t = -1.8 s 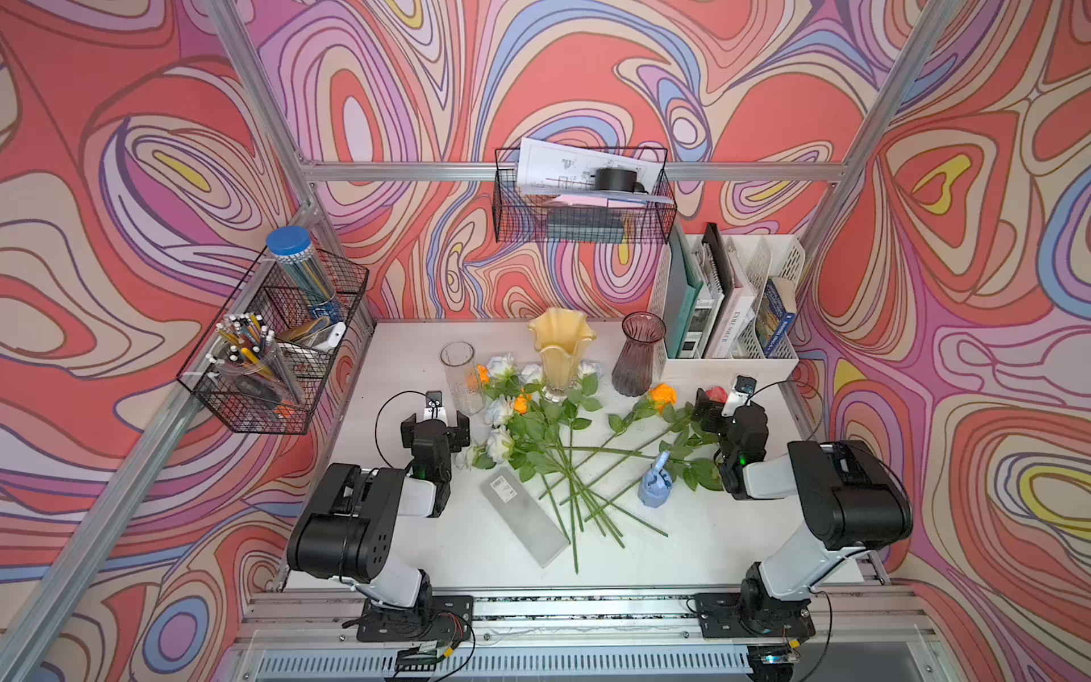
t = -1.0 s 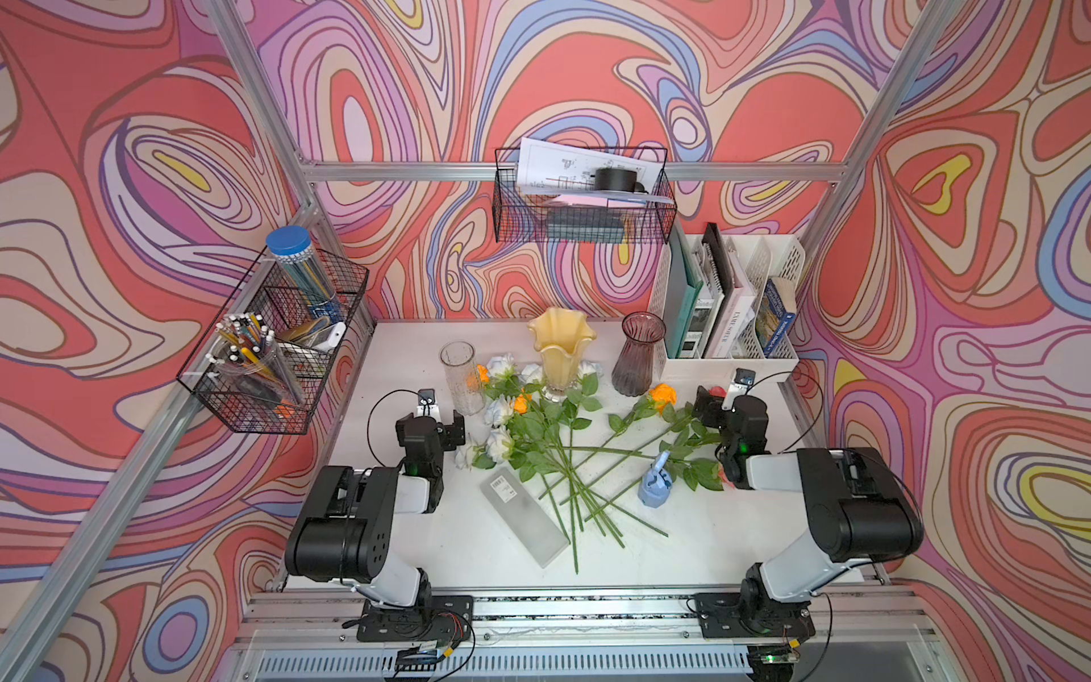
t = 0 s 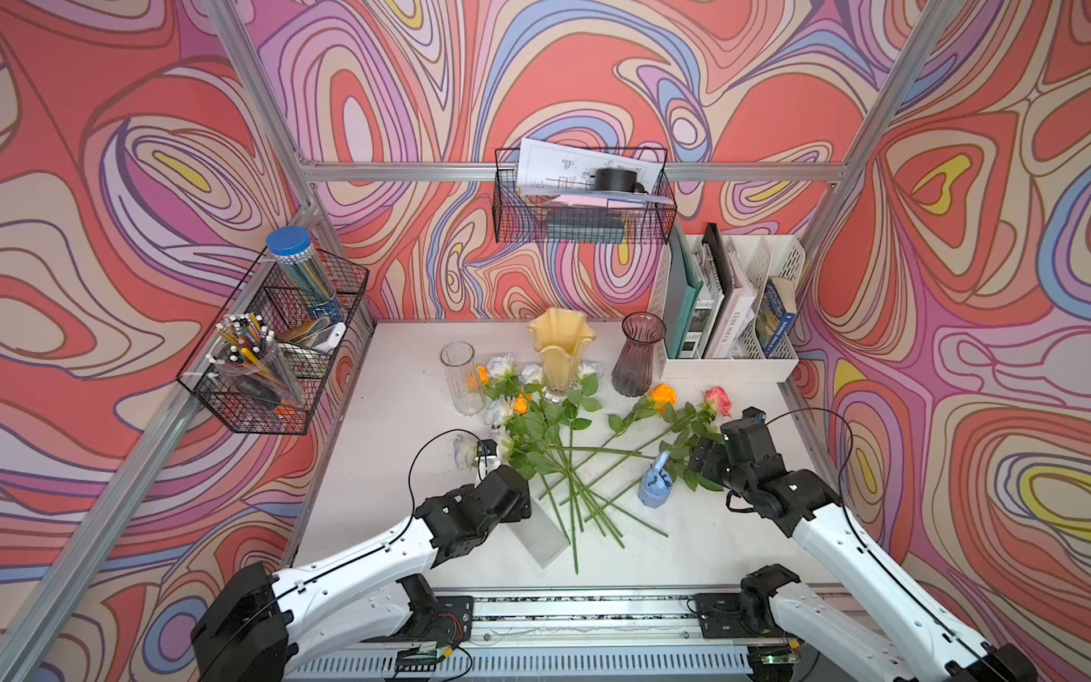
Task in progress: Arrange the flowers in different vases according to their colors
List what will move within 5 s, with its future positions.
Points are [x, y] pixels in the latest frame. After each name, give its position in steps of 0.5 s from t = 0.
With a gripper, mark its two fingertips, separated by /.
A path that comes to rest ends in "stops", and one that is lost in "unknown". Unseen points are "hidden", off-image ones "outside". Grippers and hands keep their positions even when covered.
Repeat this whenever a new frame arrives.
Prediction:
flat grey case: [523, 515] [512, 534] [500, 553] [491, 568] [491, 568] [491, 568] [491, 568] [491, 568] [491, 568] [489, 568] [458, 560]
small blue desk lamp: [656, 479] [655, 477] [653, 474] [651, 468] [717, 410] [761, 395] [765, 407] stops
robot's left gripper: [488, 490]/[525, 487] [511, 492]/[547, 489] [517, 496]/[550, 491] [509, 501]/[544, 496] [516, 487]/[553, 487] [528, 473]/[565, 477] [522, 464]/[559, 466] [523, 451]/[562, 452] [534, 439]/[565, 440] [573, 563]/[574, 564] [533, 572]/[534, 573]
robot's right gripper: [693, 449]/[731, 465] [663, 487]/[702, 495] [636, 475]/[675, 476] [653, 456]/[658, 456] [704, 395]/[708, 395] [781, 375]/[784, 376] [766, 391]/[769, 392] [746, 381]/[787, 401] [744, 375]/[785, 395] [734, 385]/[772, 403] [730, 382]/[766, 399]

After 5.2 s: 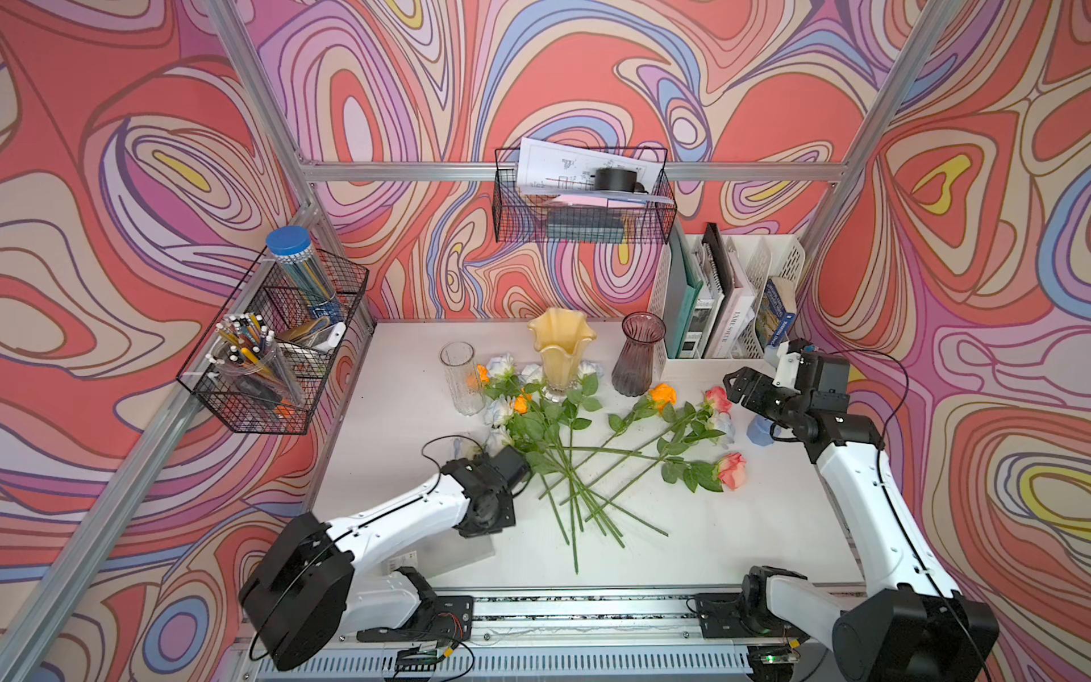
white rose: [530, 414] [530, 414] [530, 414] [530, 414] [533, 413] [529, 390] [504, 283] [486, 198] [479, 221] [486, 268] [488, 268]
robot's left gripper: [493, 525]/[494, 525] [520, 468]/[539, 467] [517, 442]/[535, 440] [489, 430]/[507, 426] [484, 438]/[503, 434] [479, 444]/[499, 440] [478, 449]/[499, 445] [480, 456]/[500, 453] [483, 454]/[503, 450] [488, 453]/[508, 450] [477, 453]/[497, 449]
robot's right gripper: [728, 379]/[764, 396] [704, 385]/[734, 398] [582, 456]/[606, 450] [551, 438]/[567, 433] [555, 445]/[564, 442] [558, 423]/[560, 423] [546, 373]/[548, 372] [524, 246]/[526, 245] [523, 269]/[525, 268] [529, 289]/[561, 272] [562, 329]/[592, 305]

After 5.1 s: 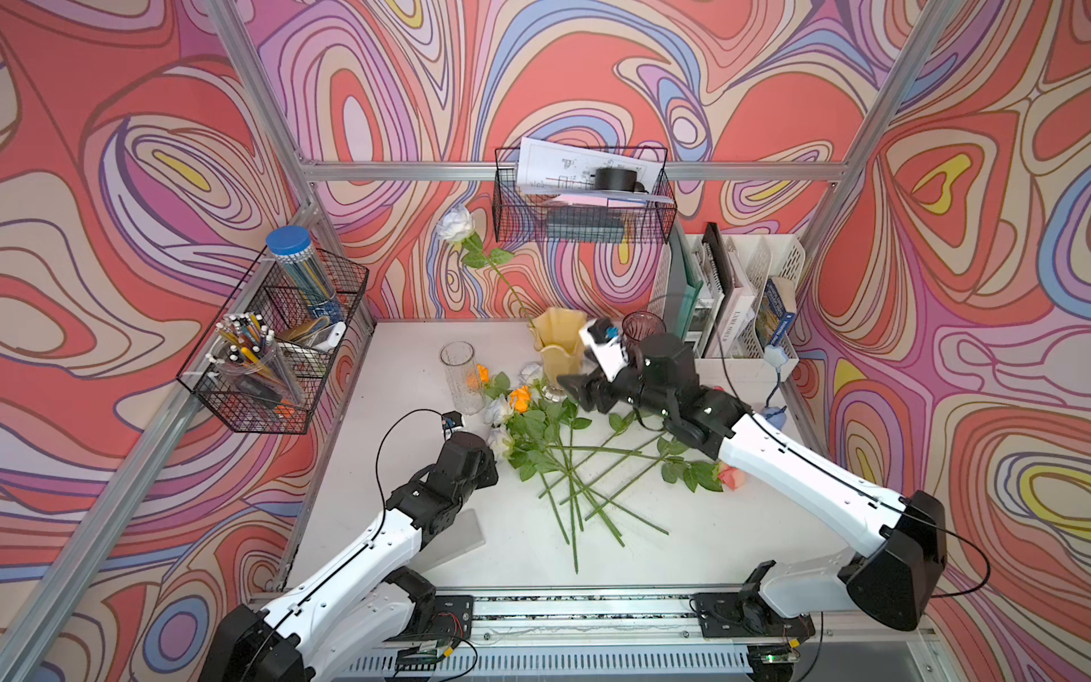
cream-white rose: [549, 471] [549, 471] [549, 471] [549, 471] [549, 471] [549, 471] [549, 471] [549, 471] [551, 467] [554, 454] [546, 380]
robot's left gripper: [472, 459]/[492, 454] [471, 470]/[491, 465] [468, 475]/[487, 470] [466, 476]/[486, 470] [466, 476]/[486, 471] [465, 479]/[485, 474] stops
robot's right gripper: [560, 378]/[585, 354] [560, 459]/[576, 442] [544, 451]/[560, 439] [550, 458]/[565, 446] [564, 457]/[581, 442] [573, 453]/[591, 438] [578, 484]/[591, 470] [581, 489]/[593, 477] [577, 481]/[580, 478] [580, 469]/[581, 468] [583, 419]/[583, 418]

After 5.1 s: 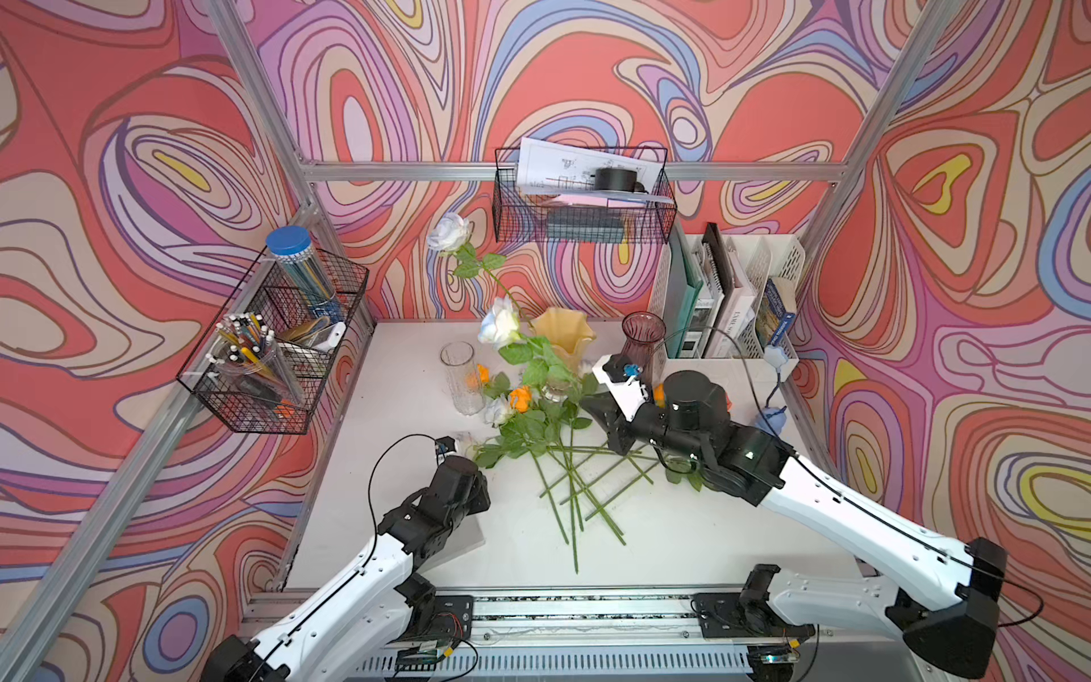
cream-white rose: [545, 370] [544, 206] [526, 249] [518, 293] [516, 303] stops
white rose: [539, 454] [539, 454] [539, 454] [539, 454] [539, 454] [539, 454] [539, 454] [539, 453] [541, 446] [542, 412] [543, 379]
robot's right gripper: [582, 401]/[583, 400] [564, 254]/[565, 253] [543, 274]/[544, 273] [546, 314]/[580, 295] [550, 386]/[567, 370] [550, 468]/[561, 457] [551, 470]/[559, 463] [554, 468]/[562, 461] [561, 469]/[570, 460] [561, 469]/[563, 468] [557, 433]/[558, 432]

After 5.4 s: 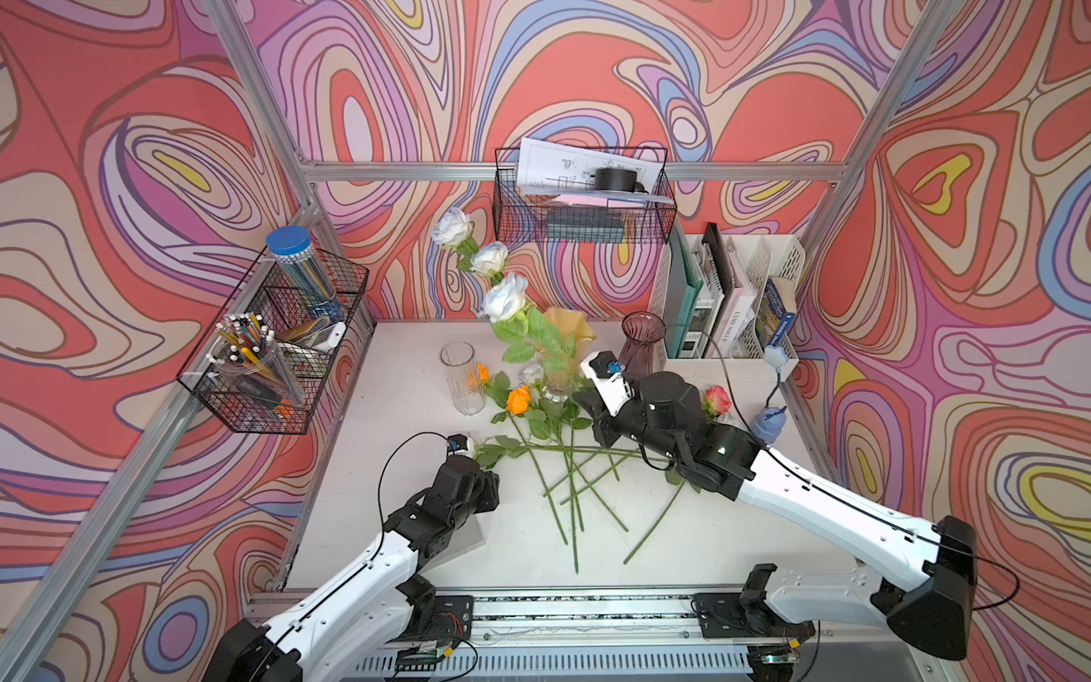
white rose: [544, 350] [566, 182] [545, 218] [538, 251] [532, 278] stops
yellow-orange rose: [552, 442] [552, 442] [552, 442] [552, 442] [552, 441] [552, 440] [551, 438] [551, 432] [551, 409] [530, 370] [527, 337]
robot's right gripper: [576, 394]/[578, 392] [575, 250]/[577, 249] [536, 293]/[548, 286] [567, 284]/[605, 264] [568, 410]/[583, 399] [551, 441]/[563, 432] [556, 448]/[565, 442] [561, 443]/[562, 442] [566, 416]/[567, 415] [542, 389]/[544, 387] [527, 374]/[529, 372]

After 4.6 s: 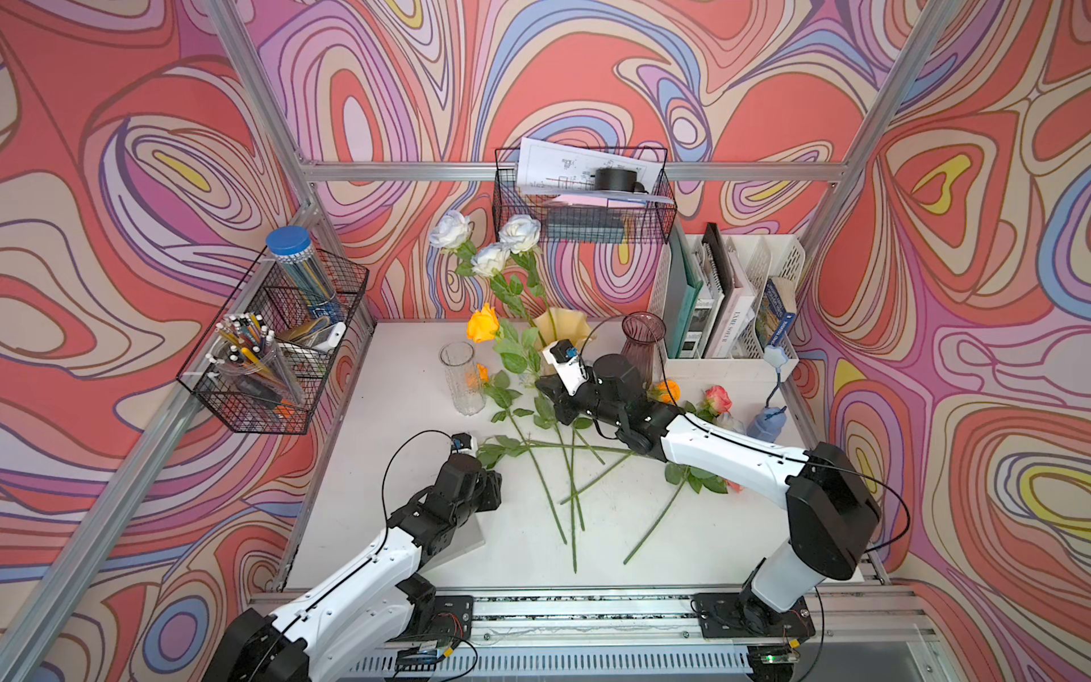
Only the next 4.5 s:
yellow-orange rose: [527, 365] [530, 331] [617, 263] [698, 212] [673, 264] [667, 292] stops
robot's left gripper: [480, 480]/[500, 477] [481, 480]/[500, 477] [482, 481]/[501, 478] [482, 481]/[502, 479] [485, 483]/[504, 482] [531, 451]/[551, 457] [621, 437]/[636, 448] [619, 449]/[631, 457] [619, 446]/[630, 453] [625, 445]/[626, 446]
robot's right gripper: [538, 382]/[539, 381] [530, 369]/[532, 368] [666, 258]/[669, 257] [682, 242]/[684, 242] [656, 273]/[688, 274] [694, 267]/[734, 266] [671, 367]/[702, 372] stops

